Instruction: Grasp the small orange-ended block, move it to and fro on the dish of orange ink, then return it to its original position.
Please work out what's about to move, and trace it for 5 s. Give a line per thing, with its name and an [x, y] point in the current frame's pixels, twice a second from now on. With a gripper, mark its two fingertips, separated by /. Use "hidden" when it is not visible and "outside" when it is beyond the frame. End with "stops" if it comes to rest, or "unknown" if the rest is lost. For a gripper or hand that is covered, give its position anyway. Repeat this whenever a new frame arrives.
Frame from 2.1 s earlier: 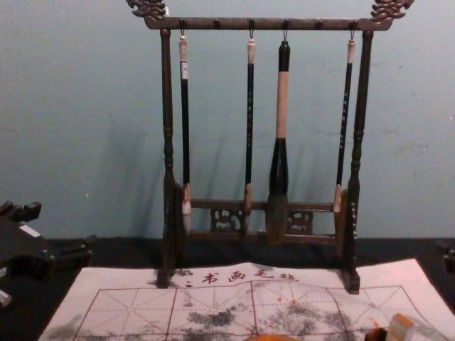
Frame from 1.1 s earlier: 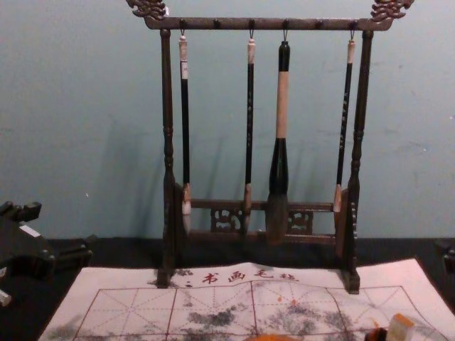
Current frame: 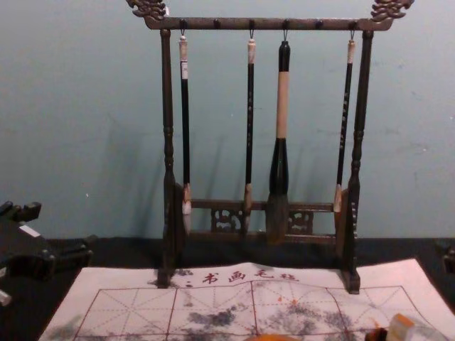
small orange-ended block: [396, 339] [396, 339] [396, 339] [396, 339] [396, 339] [396, 339] [396, 339] [396, 339] [396, 339] [396, 338] [397, 323]
robot's right gripper: [443, 245]/outside [439, 277]/outside [442, 308]/outside [399, 325]/[440, 289] [376, 338]/[414, 301] [377, 338]/[414, 299] [384, 340]/[421, 302] [385, 337]/[416, 305] [395, 327]/[409, 313] [406, 321]/[408, 319] [411, 303]/[413, 301]

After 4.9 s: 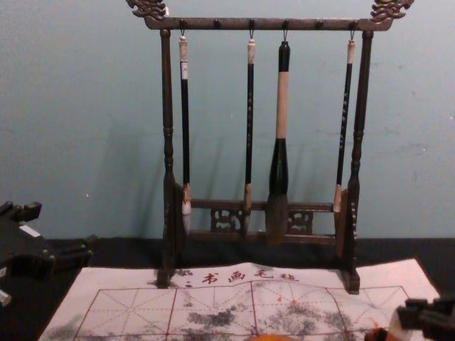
small orange-ended block: [397, 333] [400, 285] [367, 278] [325, 283] [283, 287] [276, 309] [273, 317] [276, 319] [285, 322] [292, 326] [293, 334]
robot's right gripper: [408, 311]/[411, 309] [419, 260]/[422, 258] [379, 211]/[381, 210] [310, 213]/[312, 211] [292, 255]/[294, 253] [282, 279]/[284, 277] [278, 289]/[280, 286] [279, 292]/[281, 289] [285, 291]/[287, 288] [298, 295]/[300, 293] [298, 311]/[300, 308]

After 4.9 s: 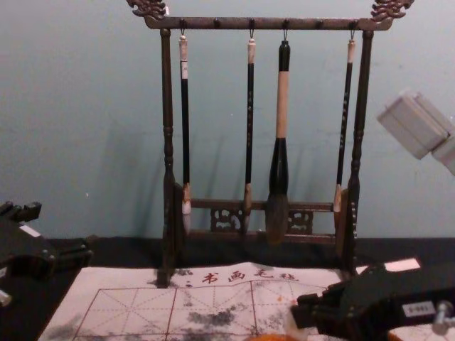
small orange-ended block: [296, 333] [280, 339] [265, 335] [262, 326] [277, 322] [293, 326] [292, 333] [286, 338] [274, 339] [265, 333] [268, 326]
robot's right gripper: [301, 309]/[303, 307] [285, 317]/[287, 314] [265, 314]/[267, 311] [265, 300]/[267, 297] [283, 296]/[285, 293] [300, 300]/[302, 298] [306, 314]/[308, 311] [295, 318]/[297, 315] [280, 321]/[281, 318] [267, 309]/[269, 306] [276, 301]/[278, 298]

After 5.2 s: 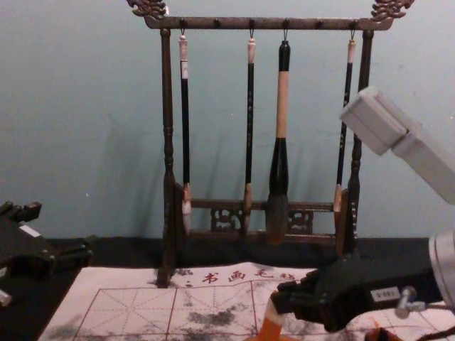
small orange-ended block: [272, 323] [289, 325] [296, 332] [296, 336] [299, 338] [302, 340] [290, 340] [271, 340] [264, 338] [269, 331] [280, 325]
robot's right gripper: [281, 297]/[283, 294] [299, 299]/[300, 296] [313, 314]/[315, 311] [311, 316]/[313, 313] [319, 323]/[320, 320] [321, 325]/[323, 321] [304, 328]/[305, 325] [283, 329]/[284, 325] [275, 322]/[276, 318] [282, 312]/[284, 309] [296, 308]/[298, 305]

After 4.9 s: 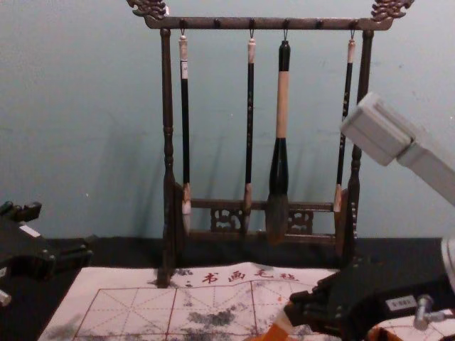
small orange-ended block: [279, 327] [283, 315] [334, 272] [394, 290] [404, 313] [398, 321] [397, 328] [395, 335] [395, 338] stops
robot's right gripper: [294, 309]/[296, 305] [300, 291]/[302, 288] [350, 238]/[352, 235] [424, 268]/[426, 266] [427, 288]/[429, 285] [424, 295]/[426, 292] [422, 307]/[424, 304] [410, 320]/[412, 317] [409, 320]/[411, 317] [399, 331]/[413, 307] [377, 272]/[411, 231]

